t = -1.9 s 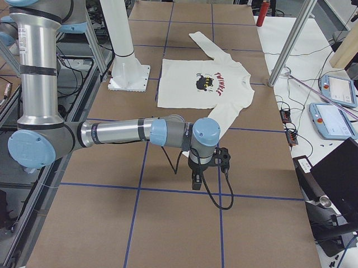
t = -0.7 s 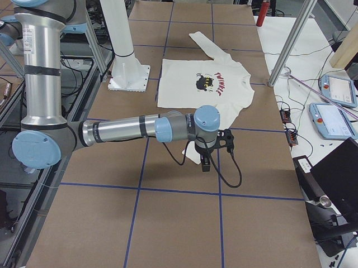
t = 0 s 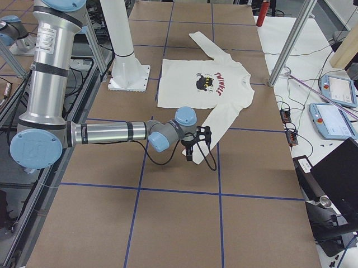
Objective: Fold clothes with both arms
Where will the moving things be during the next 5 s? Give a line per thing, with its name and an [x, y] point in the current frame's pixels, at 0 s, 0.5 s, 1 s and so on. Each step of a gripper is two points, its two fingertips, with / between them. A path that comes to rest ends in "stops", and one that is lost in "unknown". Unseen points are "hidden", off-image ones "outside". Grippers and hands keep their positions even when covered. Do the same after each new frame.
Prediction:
robot's right gripper: [190, 143]/[190, 158] [193, 147]/[194, 162] [192, 148]/[193, 163] [190, 150]/[191, 165] [189, 153]/[190, 167] [190, 155]/[190, 166] [191, 155]/[191, 160] [193, 150]/[193, 150] [201, 127]/[201, 127] [221, 86]/[221, 86] [233, 53]/[233, 54]

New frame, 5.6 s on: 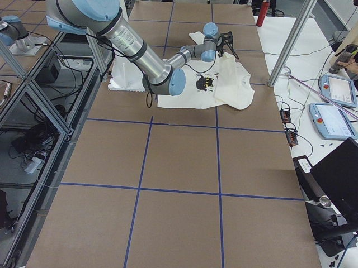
robot's left gripper: outside/[208, 4] outside/[208, 4] outside/[208, 4] [212, 1]/[210, 6] [206, 11]/[206, 16] [195, 24]/[197, 28] [194, 27]/[197, 31] [195, 30]/[199, 35] stops
robot's right gripper: [222, 53]/[222, 53] [218, 46]/[218, 47] [214, 39]/[215, 47] [214, 39]/[214, 50] [218, 50]/[217, 60] [214, 79]/[216, 89] [210, 96]/[213, 107] stops

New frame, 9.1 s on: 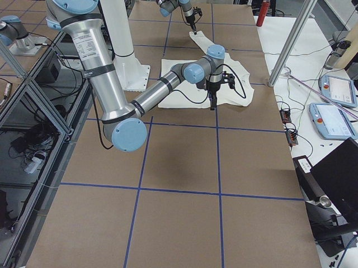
robot's left gripper: [195, 34]/[195, 34] [197, 32]/[197, 32] [208, 39]/[208, 39] [220, 46]/[220, 46] [232, 63]/[232, 64] [227, 77]/[227, 77] [221, 88]/[224, 90] [218, 80]/[219, 85] [208, 62]/[208, 68] [199, 40]/[196, 46] [197, 38]/[194, 43]
robot's right gripper: [210, 98]/[212, 110] [207, 102]/[209, 114] [202, 110]/[203, 122] [199, 120]/[199, 133] [198, 121]/[199, 135] [199, 121]/[199, 135] [199, 120]/[200, 134] [198, 115]/[198, 129] [186, 103]/[184, 115] [170, 98]/[167, 109] [163, 101]/[160, 111]

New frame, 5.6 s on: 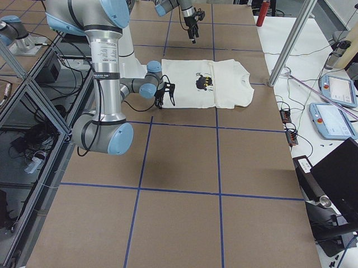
white long-sleeved printed shirt: [205, 84] [205, 83] [205, 83] [205, 83] [205, 83] [205, 83] [205, 83] [205, 83] [205, 83] [199, 82] [191, 80]
robot's left gripper: [197, 38]/[194, 43] [197, 38]/[194, 44] [186, 46]/[187, 50] [168, 53]/[170, 59] [163, 56]/[164, 62] [162, 58]/[163, 63] [162, 59]/[163, 63] [163, 61]/[163, 61] [164, 58]/[164, 58] [160, 50]/[160, 51] [148, 46]/[148, 46]
robot's right gripper: [162, 103]/[160, 110] [162, 106]/[161, 106] [162, 101]/[162, 101] [163, 99]/[163, 99] [163, 99]/[163, 99] [164, 99]/[164, 99] [164, 99]/[164, 99] [164, 99]/[164, 99] [164, 98]/[164, 99] [157, 94]/[157, 94] [141, 84]/[141, 85]

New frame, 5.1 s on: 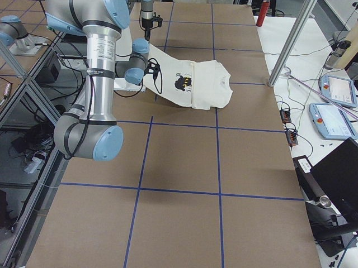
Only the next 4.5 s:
white long-sleeved printed shirt: [190, 80] [194, 80] [198, 81] [202, 82] [205, 83] stops
robot's left gripper: [148, 45]/[148, 45] [153, 41]/[153, 42] [169, 36]/[169, 37] [187, 39]/[187, 39] [202, 42]/[202, 42] [210, 50]/[210, 50] [214, 53]/[215, 53] [217, 55]/[217, 55] stops
robot's right gripper: [140, 83]/[139, 84] [151, 81]/[151, 81] [175, 82]/[175, 83] [196, 83]/[196, 83] [211, 87]/[211, 88] [220, 94]/[220, 94] [225, 96]/[224, 96] [225, 97]/[225, 98] [225, 98]/[225, 99] [223, 92]/[220, 101]

